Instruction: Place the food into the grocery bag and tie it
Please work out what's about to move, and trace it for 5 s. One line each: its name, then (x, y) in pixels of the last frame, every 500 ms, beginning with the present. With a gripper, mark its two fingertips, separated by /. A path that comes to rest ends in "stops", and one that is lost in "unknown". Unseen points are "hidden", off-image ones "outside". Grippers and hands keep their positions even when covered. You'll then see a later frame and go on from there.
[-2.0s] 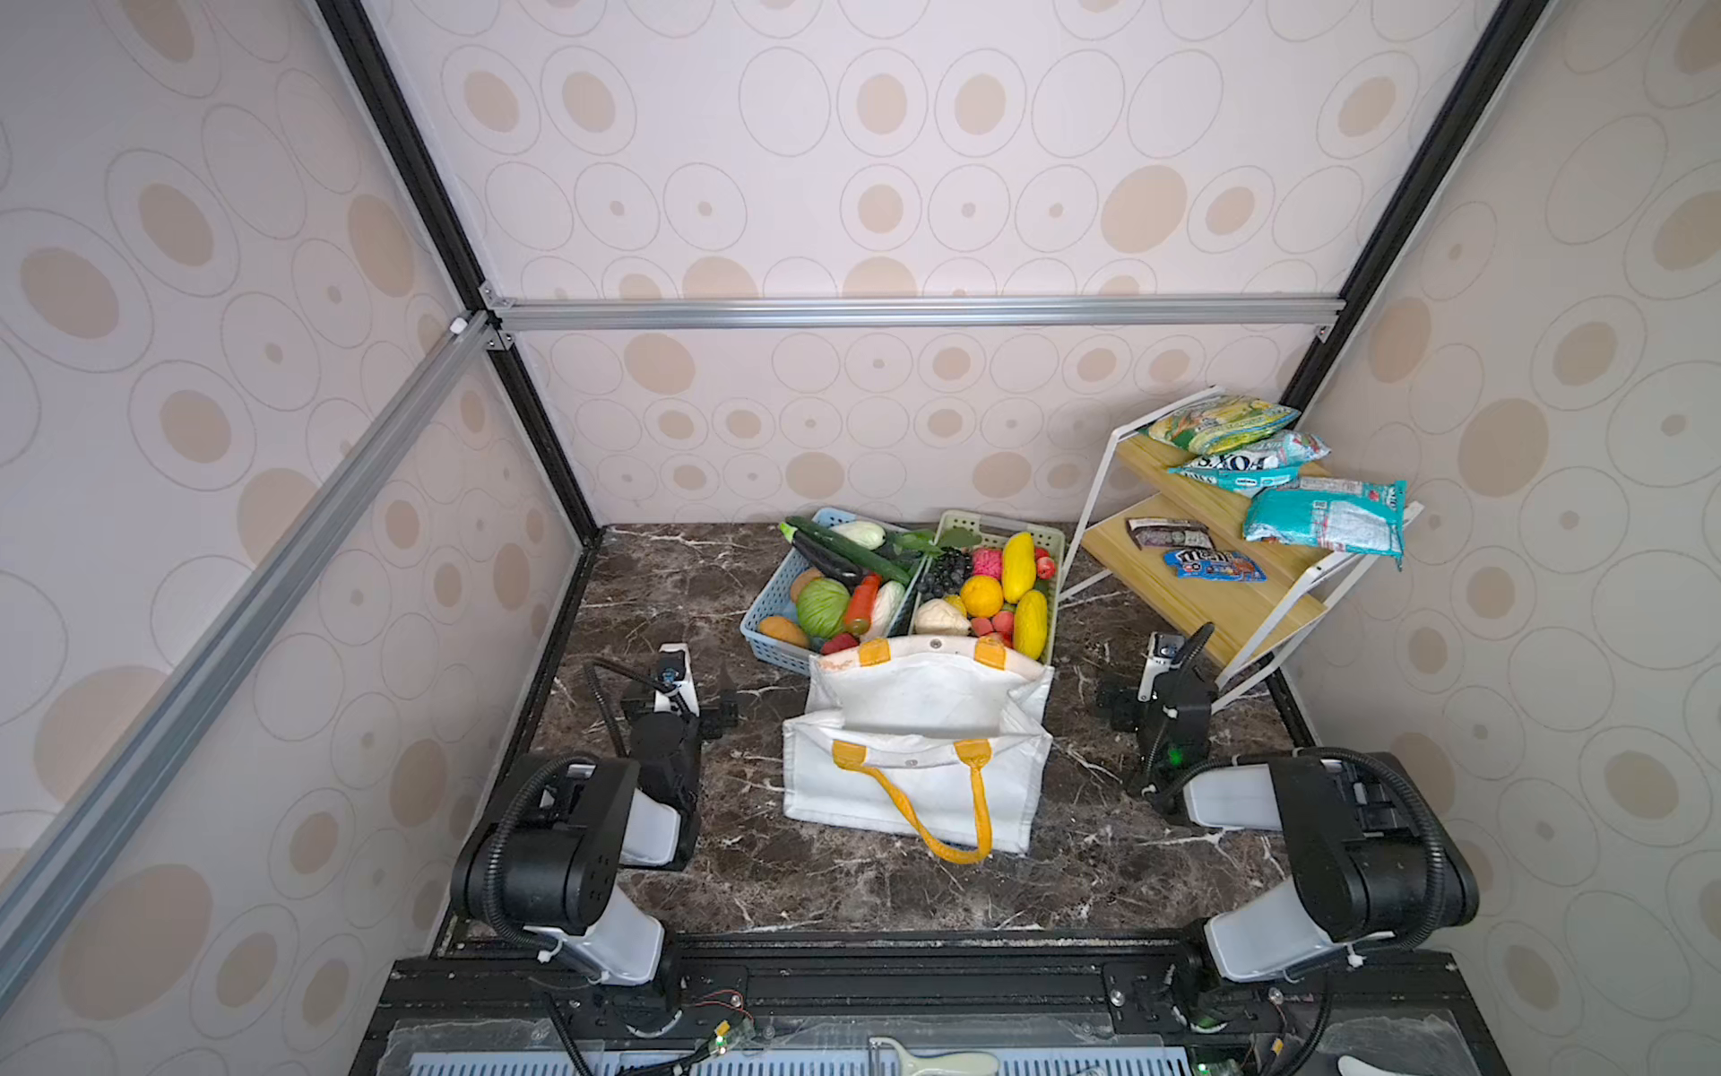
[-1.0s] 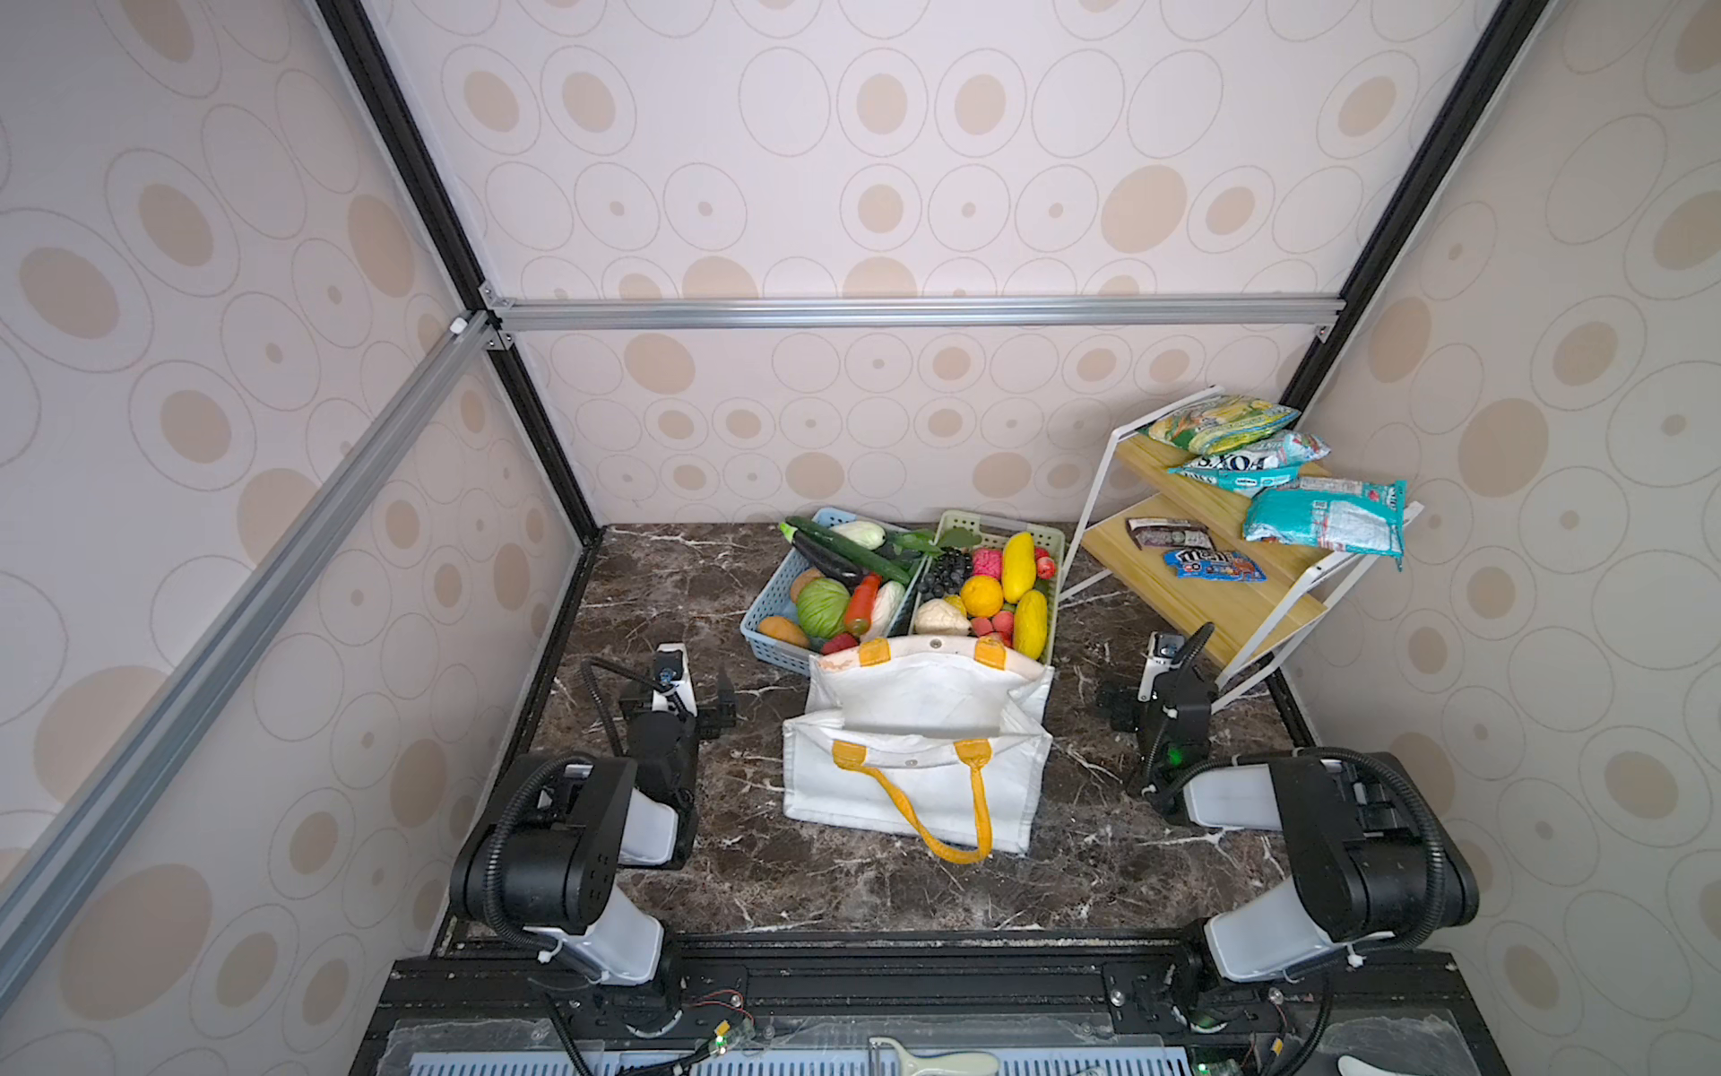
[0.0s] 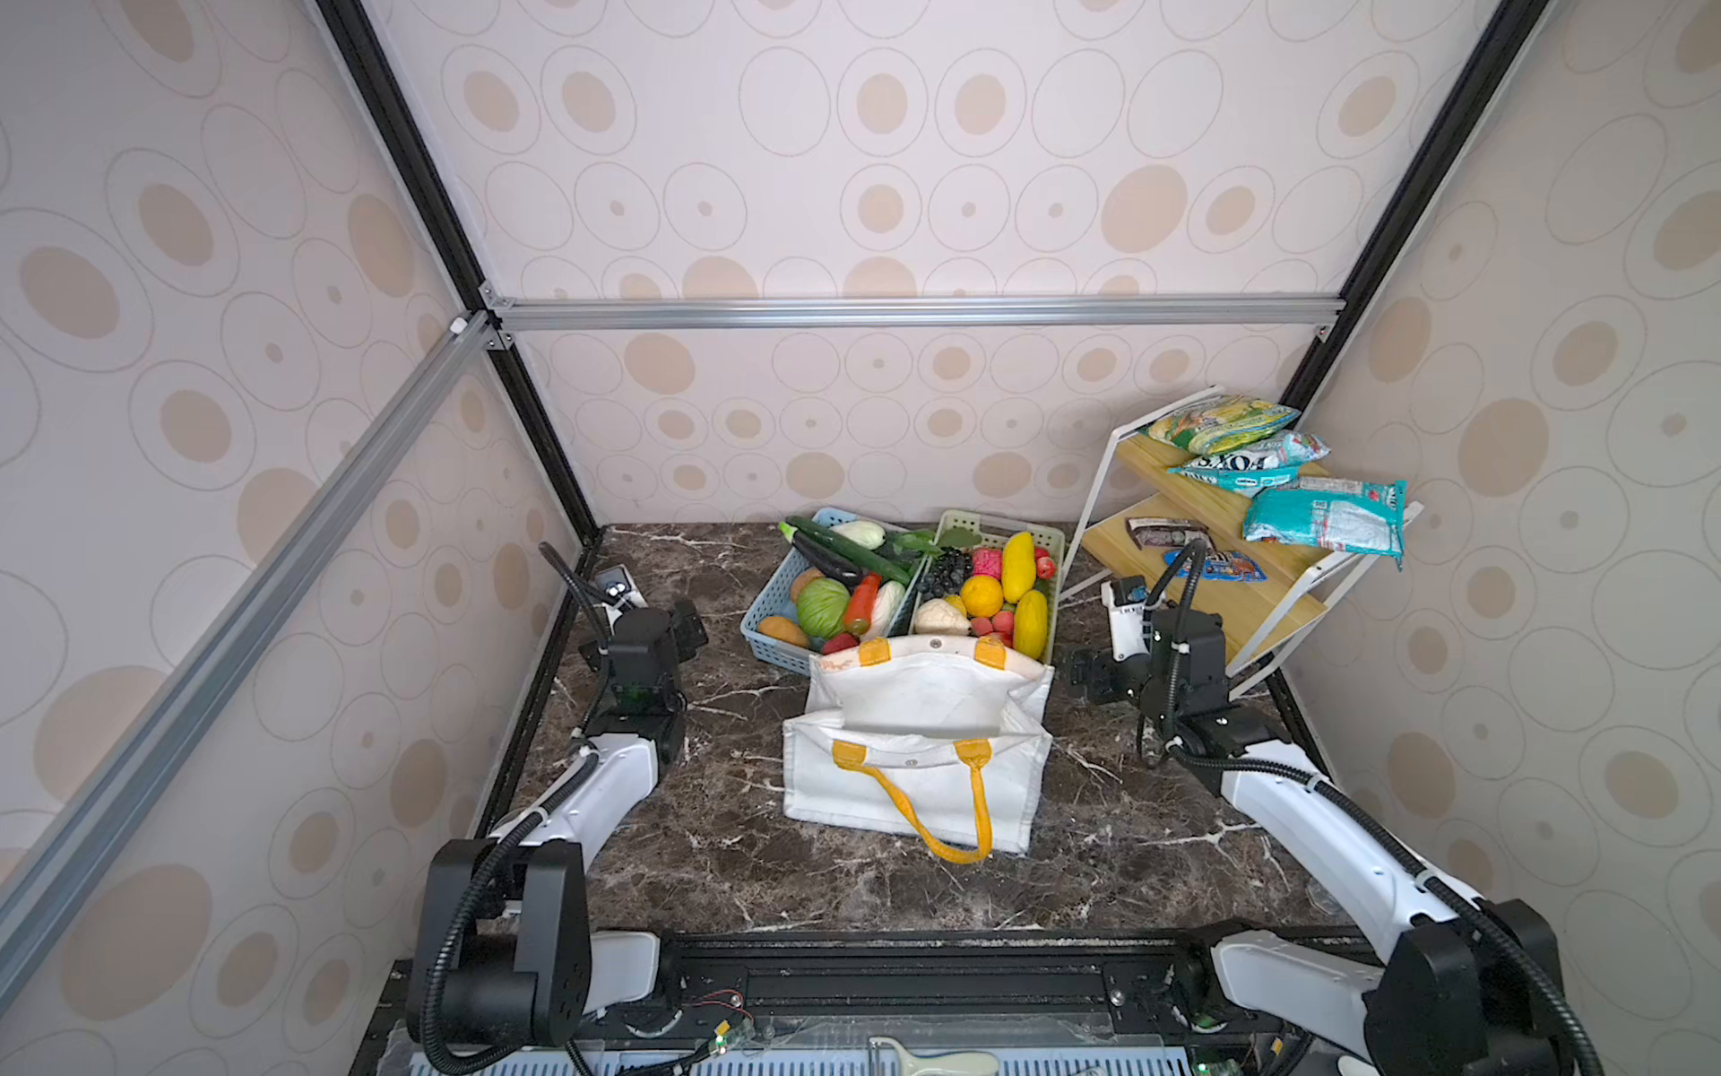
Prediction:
white tote bag with yellow handles: (917, 745) (917, 745) (917, 745) (917, 743) (907, 741) (877, 735) (865, 739) (865, 742) (869, 742) (867, 743) (849, 748)
left gripper: (694, 613)/(705, 640) (739, 637)/(745, 666) (747, 636)/(750, 668) (749, 622)/(754, 654) (750, 596)/(755, 632) (741, 559)/(747, 598) (763, 588)/(771, 637) (795, 668)/(803, 717) (812, 686)/(820, 731) (806, 690)/(811, 719) (796, 675)/(798, 691)
right gripper: (1059, 686)/(1065, 656) (995, 693)/(968, 654) (956, 694)/(922, 660) (970, 696)/(943, 669) (963, 688)/(946, 668) (931, 668)/(922, 654) (932, 673)/(923, 662) (933, 675)/(925, 664) (930, 678)/(922, 667) (921, 685)/(913, 674) (901, 703)/(893, 692)

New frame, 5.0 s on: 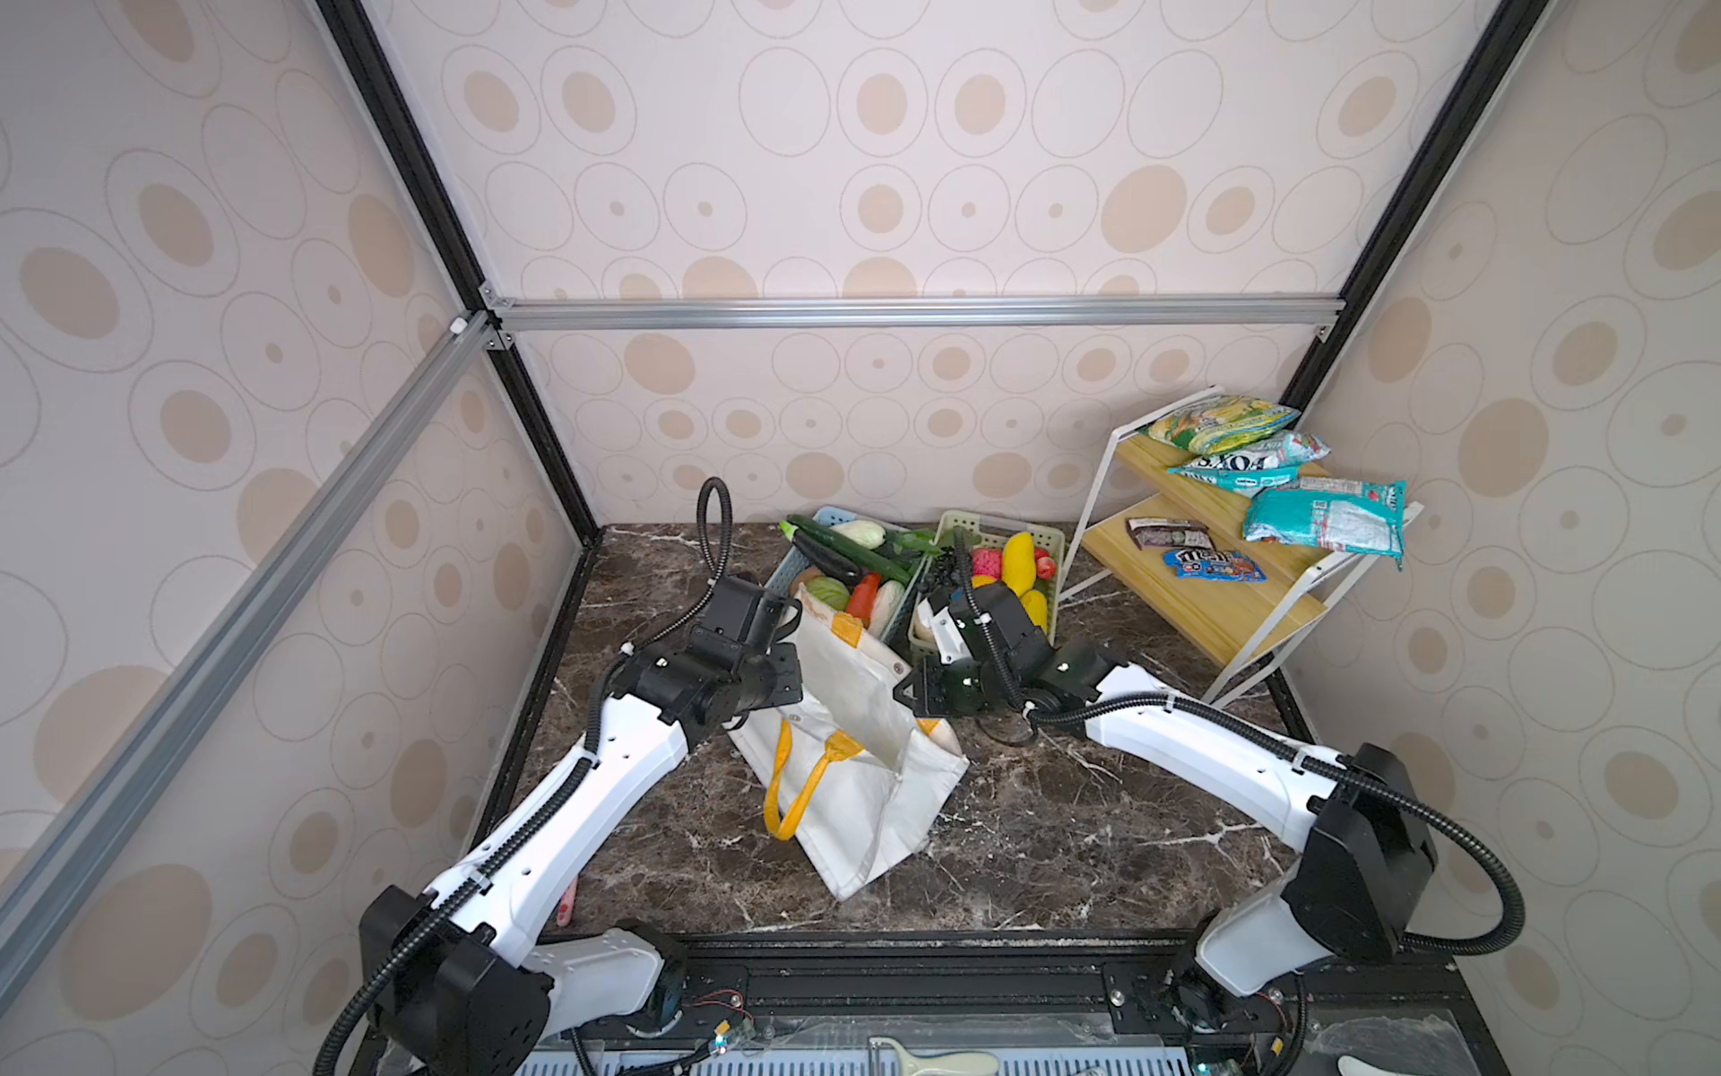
long yellow mango: (1030, 624) (1030, 624) (1030, 624) (1030, 624) (1030, 624) (1030, 624) (1029, 620) (1024, 602) (1014, 590) (981, 589) (928, 611)
right gripper: (901, 702)/(893, 691) (904, 718)/(893, 694) (981, 665)/(975, 633) (1014, 637)/(1020, 611) (1006, 633)/(1038, 622) (1007, 635)/(1041, 628) (1008, 633)/(1043, 628) (1006, 609)/(1039, 606) (998, 595)/(1025, 584) (965, 589)/(987, 570) (909, 611)/(936, 592)

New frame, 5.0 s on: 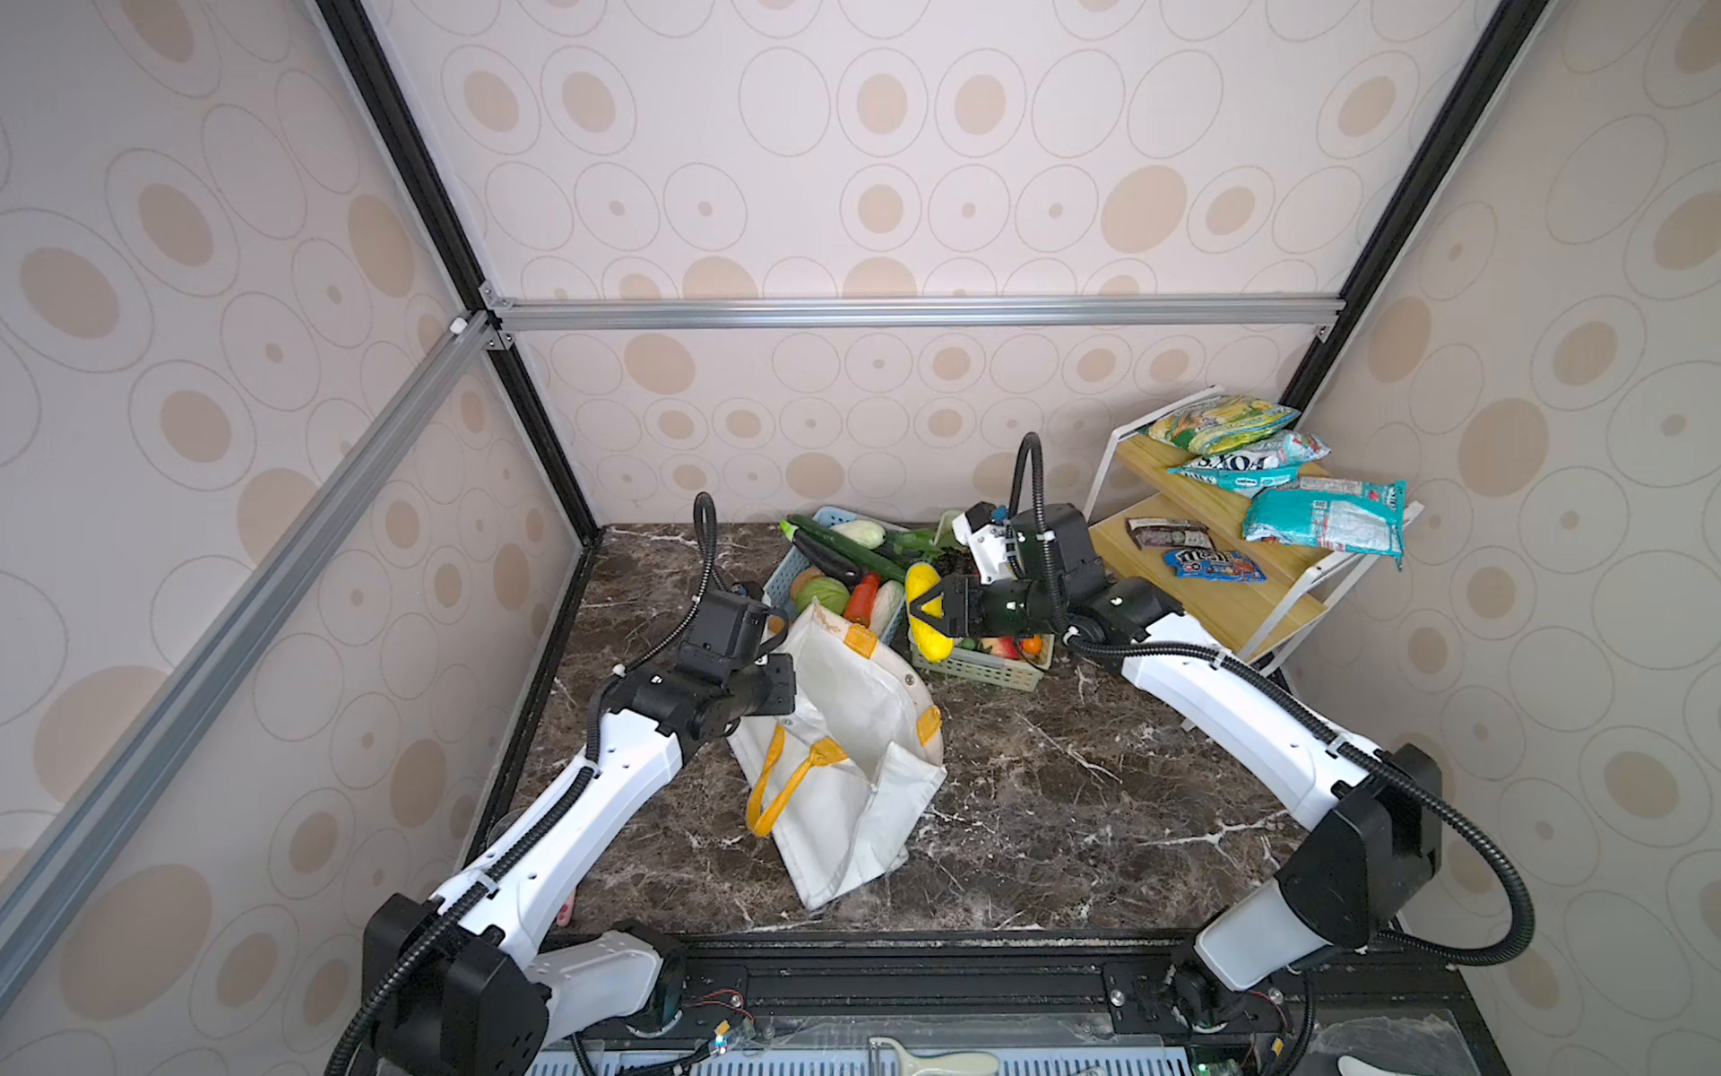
long yellow mango: (928, 611) (869, 662) (844, 702) (840, 722) (849, 733) (863, 745) hidden hidden hidden hidden hidden
right gripper: (909, 611)/(936, 592) (850, 664)/(877, 640) (826, 706)/(852, 682) (822, 729)/(849, 704) (835, 741)/(859, 717) (851, 755)/(875, 732) (855, 761)/(879, 740) (863, 765)/(887, 744) (860, 764)/(895, 742) (842, 748)/(836, 713) (834, 742)/(820, 705)

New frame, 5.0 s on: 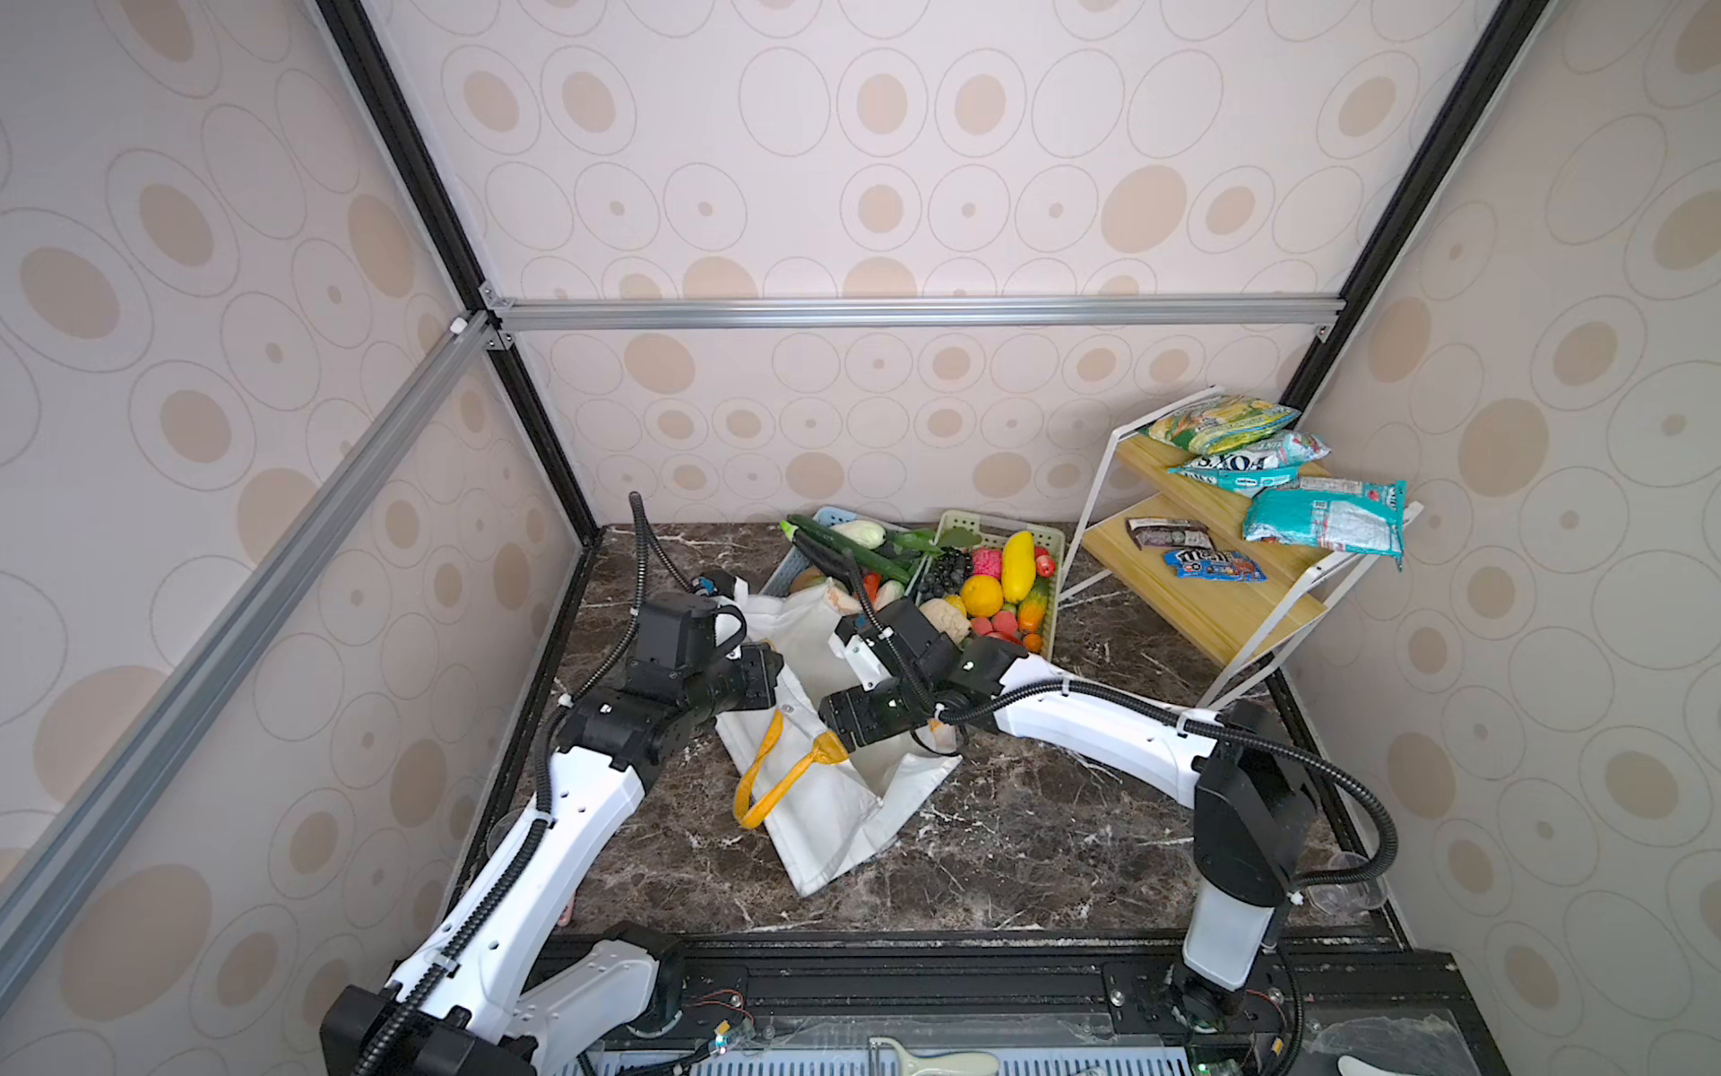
right gripper: (834, 742)/(820, 705) (899, 693)/(900, 662) (964, 644)/(979, 620) (985, 628)/(1020, 618) (980, 632)/(1026, 635) (980, 641)/(1027, 643) (977, 641)/(1026, 644) (973, 642)/(1025, 645) (971, 641)/(1024, 643) (971, 635)/(1022, 638) (971, 621)/(1022, 627)

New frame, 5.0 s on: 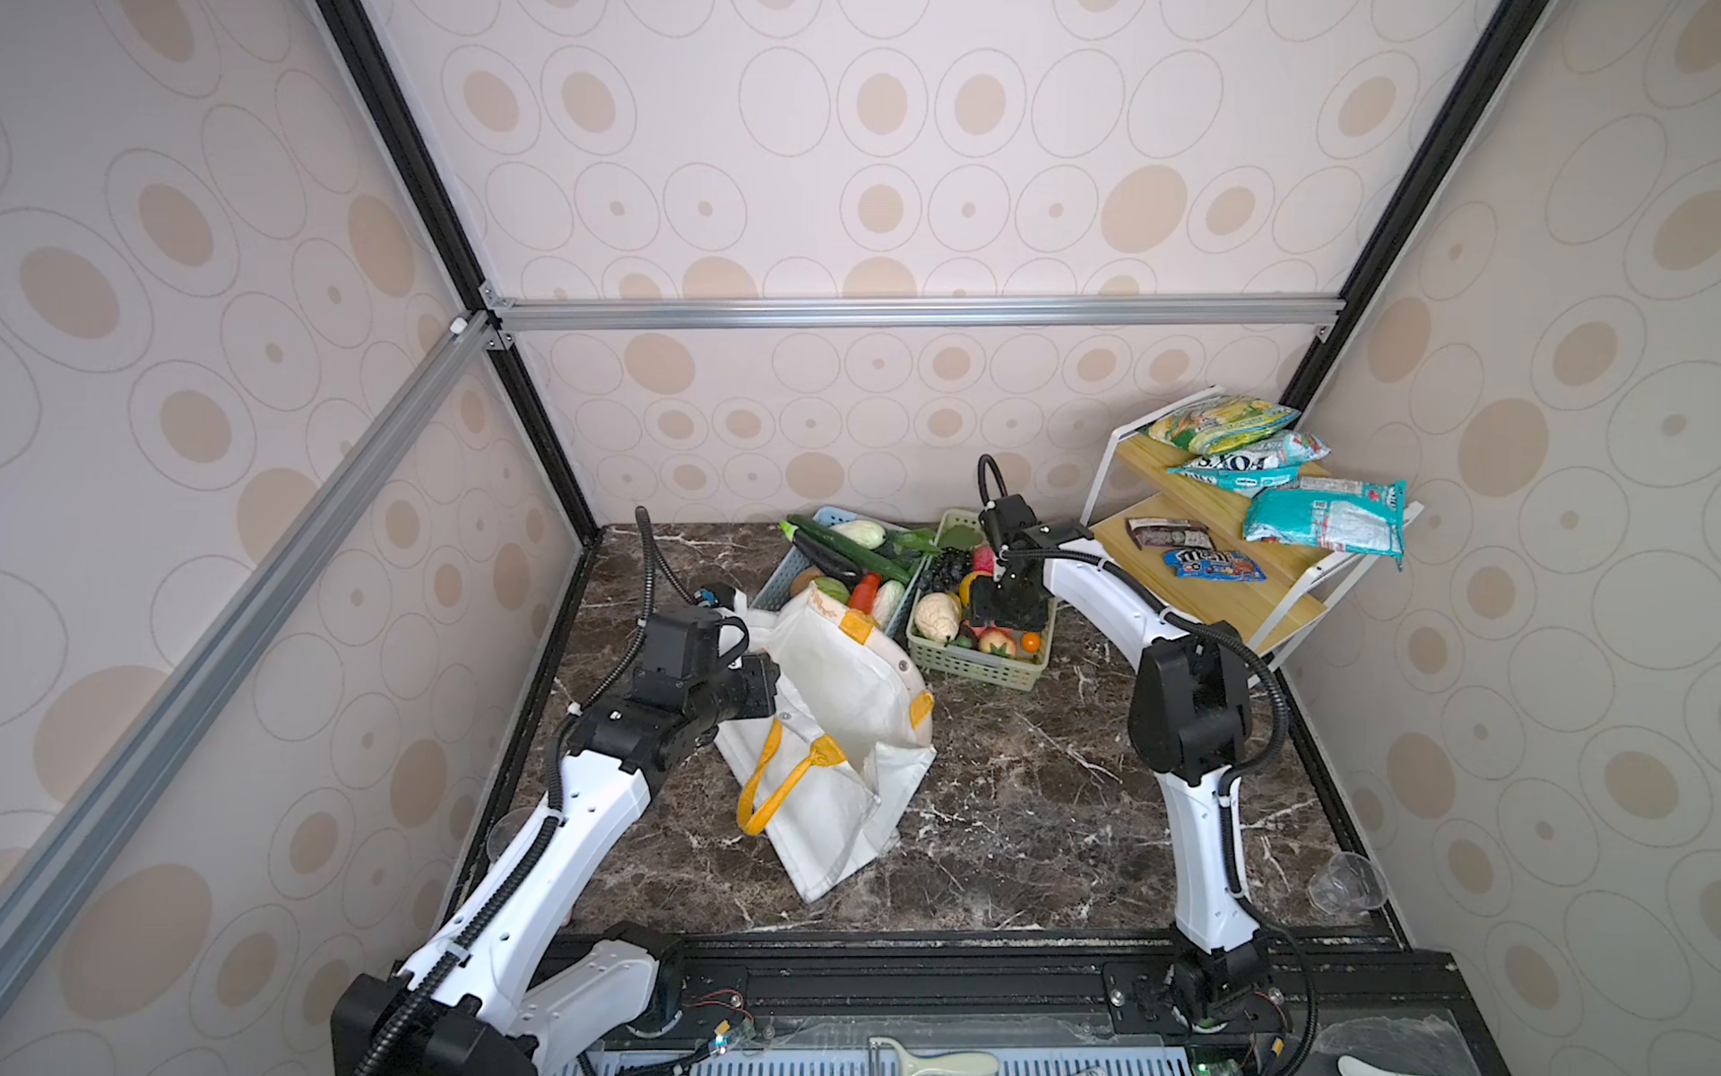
red and yellow peach: (995, 643) (995, 643) (995, 643) (993, 609) (987, 576) (959, 579) (902, 615) (855, 655) (815, 697) (823, 718) (836, 726)
right gripper: (971, 621)/(1022, 627) (968, 646)/(1022, 648) (975, 646)/(1015, 648) (976, 613)/(1012, 616) (973, 583)/(1003, 574) (945, 588)/(969, 569) (889, 625)/(905, 599) (841, 666)/(856, 636) (799, 710)/(817, 678) (807, 732)/(826, 702) (823, 742)/(839, 710)

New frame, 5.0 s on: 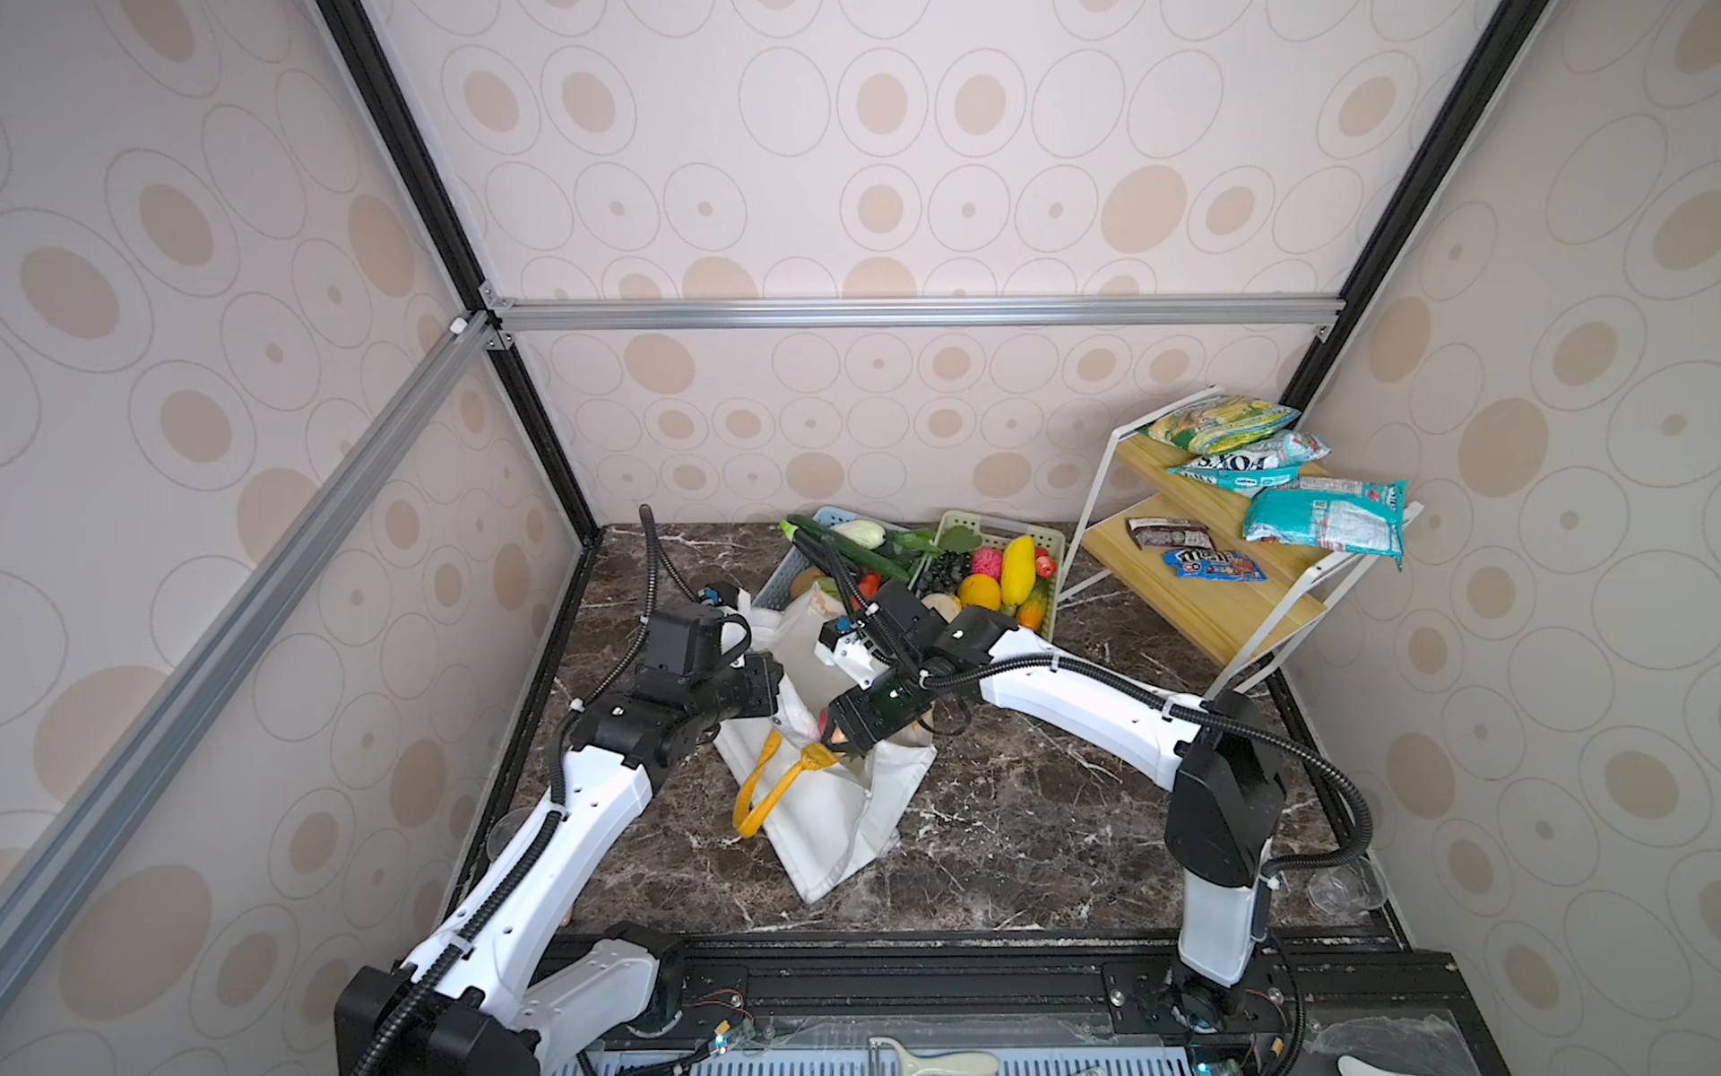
red and yellow peach: (836, 726) (842, 740) hidden hidden hidden (855, 782) stops
right gripper: (823, 742)/(839, 710) (836, 764)/(851, 734) (848, 781)/(867, 755) (851, 781)/(865, 755) (847, 769)/(837, 738) (856, 738)/(827, 704) (883, 683)/(860, 655) (898, 650)/(900, 633) (913, 617)/(939, 611) (914, 610)/(958, 611) (914, 627)/(963, 632)

